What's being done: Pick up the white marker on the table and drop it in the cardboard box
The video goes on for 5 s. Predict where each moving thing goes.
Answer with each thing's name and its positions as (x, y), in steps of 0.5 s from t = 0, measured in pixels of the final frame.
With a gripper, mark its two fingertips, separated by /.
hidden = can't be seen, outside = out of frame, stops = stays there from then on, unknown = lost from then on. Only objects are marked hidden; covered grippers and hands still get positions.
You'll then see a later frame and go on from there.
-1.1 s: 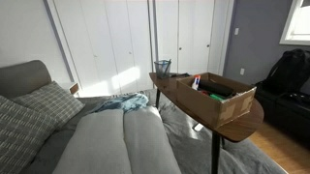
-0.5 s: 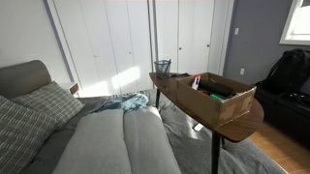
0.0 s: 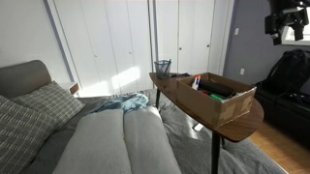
gripper: (299, 40)/(279, 45) (267, 48)/(245, 52) (258, 49)/(236, 54) (240, 58)/(220, 63) (230, 63)/(213, 68) (219, 67)/(204, 67) (208, 76)/(195, 72) (218, 80)/(202, 77) (217, 86)/(203, 82) (211, 87)/(203, 85) (209, 82)/(206, 81)

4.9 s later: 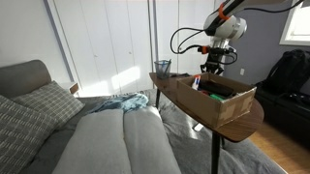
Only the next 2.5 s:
white marker: hidden (200, 72) (193, 62) (197, 64) (201, 65) (204, 67)
gripper: (209, 83)/(206, 83) (205, 70)/(202, 69) (200, 59)/(197, 58) (199, 55)/(196, 53) (198, 55)/(196, 53) (205, 61)/(203, 59)

